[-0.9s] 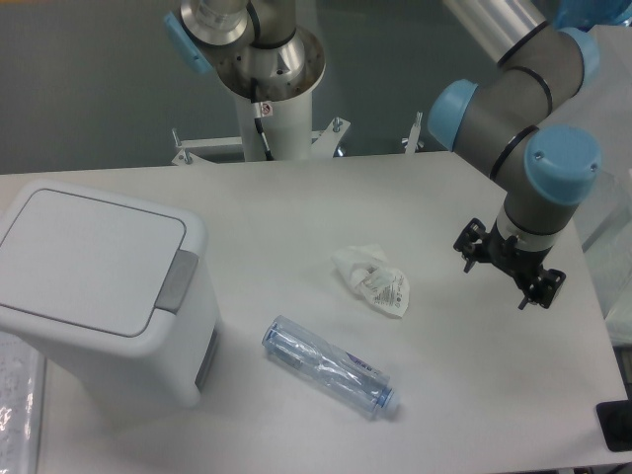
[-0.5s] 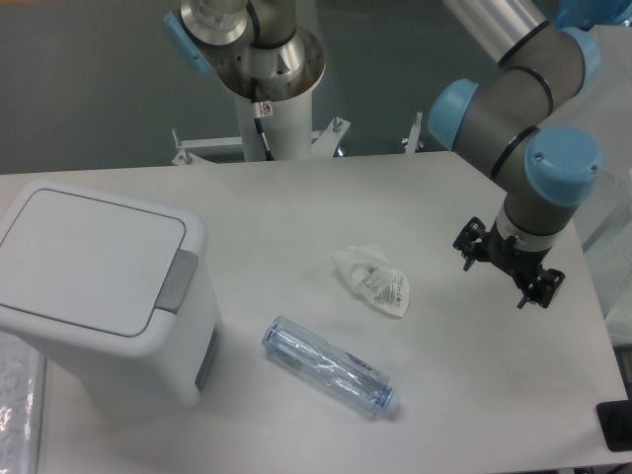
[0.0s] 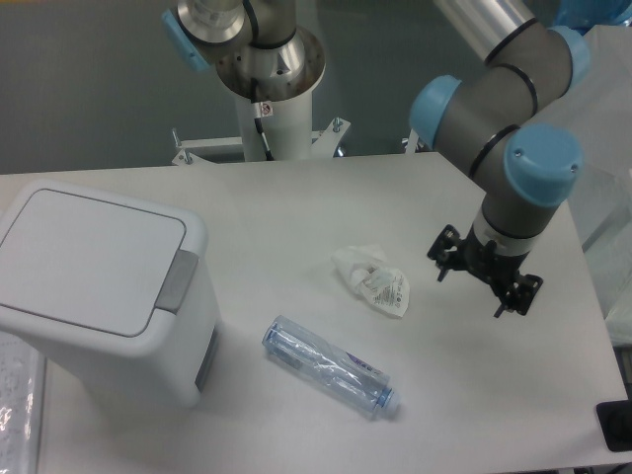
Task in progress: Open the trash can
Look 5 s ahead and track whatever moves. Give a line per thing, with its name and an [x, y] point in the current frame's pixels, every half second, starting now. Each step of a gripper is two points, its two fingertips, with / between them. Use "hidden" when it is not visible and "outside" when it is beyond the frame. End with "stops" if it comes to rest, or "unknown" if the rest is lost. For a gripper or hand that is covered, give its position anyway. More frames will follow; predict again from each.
white trash can lid: [87, 260] [87, 260] [87, 260] [87, 260] [87, 260] [87, 260] [87, 260] [74, 250] [14, 205] [12, 210] [12, 210]
gripper: [502, 311]/[450, 277] [453, 338]/[391, 313] [415, 379]/[342, 365] [345, 355]/[266, 336] [278, 322]/[203, 298] [264, 318]/[192, 293] [257, 313]/[186, 288] [257, 314]/[185, 289] [258, 316]/[186, 292] [286, 313]/[210, 291] [395, 302]/[321, 284]

